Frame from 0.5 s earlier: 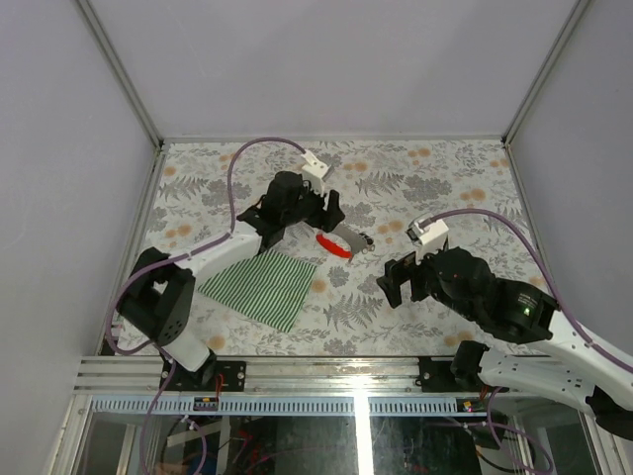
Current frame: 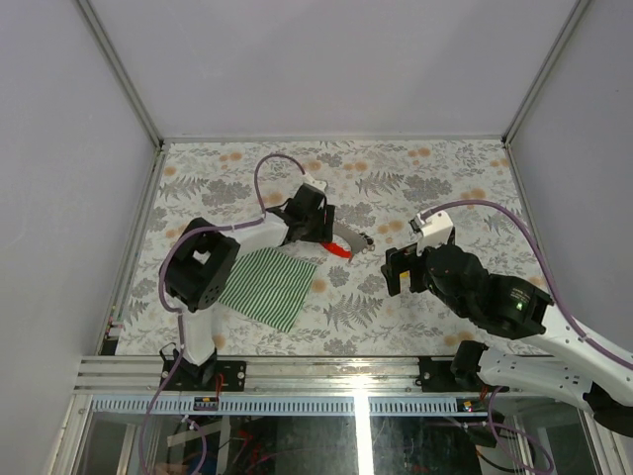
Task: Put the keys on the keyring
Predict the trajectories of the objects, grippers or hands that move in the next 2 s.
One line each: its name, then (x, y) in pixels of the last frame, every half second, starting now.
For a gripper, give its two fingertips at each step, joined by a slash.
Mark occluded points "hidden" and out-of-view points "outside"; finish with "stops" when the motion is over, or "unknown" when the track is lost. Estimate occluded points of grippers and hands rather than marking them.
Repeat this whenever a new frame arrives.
red and grey keyring with keys: (342, 240) (342, 240) (324, 234) (319, 234) (315, 234)
robot's left gripper: (310, 233)/(328, 234) (304, 228)/(323, 231) (283, 221)/(300, 224) (259, 184)/(294, 184) (205, 231)/(240, 226)
robot's right gripper: (383, 267)/(419, 252) (385, 271)/(420, 257) (385, 274)/(420, 259) (389, 256)/(425, 239) (420, 251)/(458, 237)

